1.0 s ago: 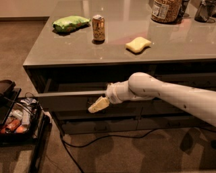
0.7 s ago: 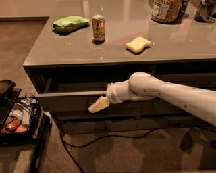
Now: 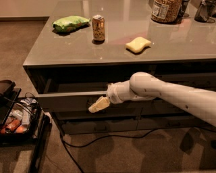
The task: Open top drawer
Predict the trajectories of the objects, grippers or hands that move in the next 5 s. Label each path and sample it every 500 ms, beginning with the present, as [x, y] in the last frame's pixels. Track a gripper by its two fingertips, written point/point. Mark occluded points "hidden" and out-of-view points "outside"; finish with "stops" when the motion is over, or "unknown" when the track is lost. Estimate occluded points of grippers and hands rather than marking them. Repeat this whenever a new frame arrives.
robot gripper with yellow fingers: [90, 110]/[110, 92] [90, 111]/[110, 92] [90, 111]/[111, 92] [90, 111]/[111, 89] [92, 115]/[113, 91] [94, 121]/[116, 95] [95, 123]/[118, 98] [93, 115]/[116, 93] [92, 114]/[115, 92] [93, 117]/[115, 94] [93, 114]/[115, 93]

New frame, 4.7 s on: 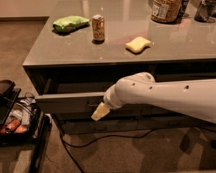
dark gray drawer with metal handle: [96, 94] [96, 94] [96, 94] [96, 94] [96, 94] [96, 94] [96, 94] [96, 95] [96, 98] stops
robot gripper with yellow fingers: [93, 119]/[115, 95] [93, 112]/[115, 93] [91, 108]/[114, 93] [90, 107]/[112, 94] [88, 106]/[110, 95] [89, 104]/[110, 96] [87, 108]/[109, 96] [87, 111]/[109, 98] [83, 115]/[106, 102] stops

